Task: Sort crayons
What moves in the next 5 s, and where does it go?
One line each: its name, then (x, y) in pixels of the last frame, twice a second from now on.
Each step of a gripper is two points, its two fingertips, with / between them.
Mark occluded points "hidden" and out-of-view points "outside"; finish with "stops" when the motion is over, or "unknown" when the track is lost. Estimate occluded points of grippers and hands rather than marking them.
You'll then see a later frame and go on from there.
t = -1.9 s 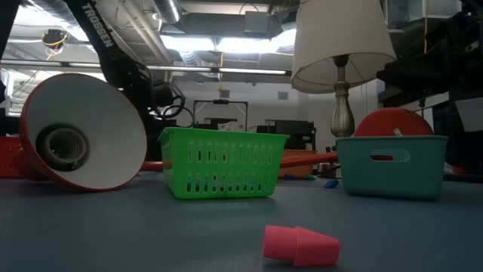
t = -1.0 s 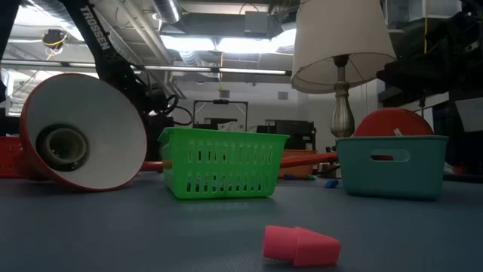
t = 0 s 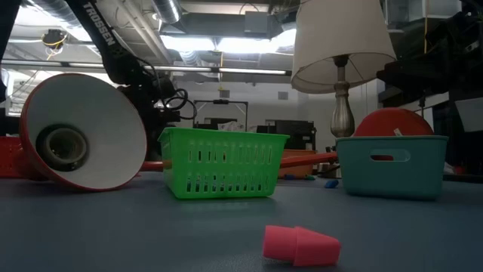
robot's left gripper: (167, 157)/(170, 158) (165, 166)/(167, 167) (165, 171)/(167, 171) (165, 171)/(165, 172) (185, 147)/(185, 147) (223, 128)/(224, 127) (226, 120)/(229, 119) (179, 148)/(182, 148) (171, 162)/(173, 163) (168, 169)/(169, 170) (167, 171)/(167, 171)

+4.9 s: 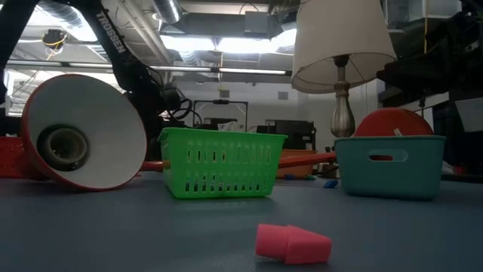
robot's left gripper: (167, 170)/(167, 170) (171, 165)/(171, 165) (145, 139)/(145, 139) (75, 110)/(75, 110) (51, 102)/(51, 102) (46, 114)/(47, 115) (135, 77)/(135, 77) (129, 57)/(129, 57) (106, 43)/(106, 43) (109, 42)/(109, 42) (116, 62)/(116, 61)

